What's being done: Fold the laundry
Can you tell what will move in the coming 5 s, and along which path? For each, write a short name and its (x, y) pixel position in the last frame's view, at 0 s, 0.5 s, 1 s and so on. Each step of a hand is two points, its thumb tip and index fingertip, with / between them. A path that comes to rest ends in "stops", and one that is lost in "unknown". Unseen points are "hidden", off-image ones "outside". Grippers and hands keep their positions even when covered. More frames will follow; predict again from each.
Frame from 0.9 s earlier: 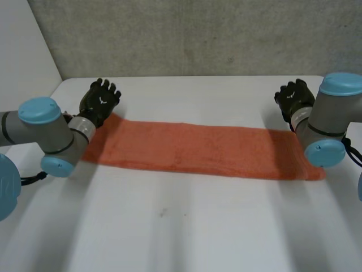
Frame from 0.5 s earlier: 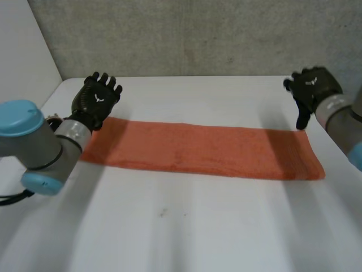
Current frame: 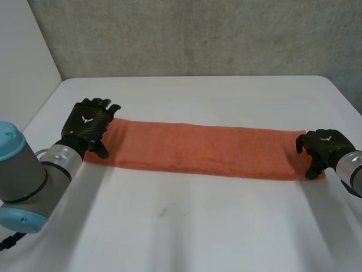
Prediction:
orange towel: (201, 149) (203, 148) (203, 148) (207, 148) (219, 151) (226, 154) (226, 153) (223, 152) (208, 150) (191, 154) (186, 152)
left black robot hand: (106, 156)/(119, 107) (106, 159)/(120, 110) (106, 159)/(119, 110) (106, 160)/(119, 110) (105, 159)/(119, 110) (104, 160)/(118, 111) (104, 162)/(118, 112) (105, 163)/(118, 113) (105, 163)/(118, 113) (105, 164)/(120, 114) (108, 165)/(123, 116)
right black robot hand: (308, 176)/(299, 151) (316, 170)/(312, 162) (320, 177)/(315, 163) (311, 160)/(308, 154) (245, 131)/(239, 122) (224, 121)/(218, 106) (268, 134)/(266, 115) (265, 138)/(264, 124) (222, 119)/(216, 103) (182, 173)/(169, 134) (231, 170)/(223, 155)

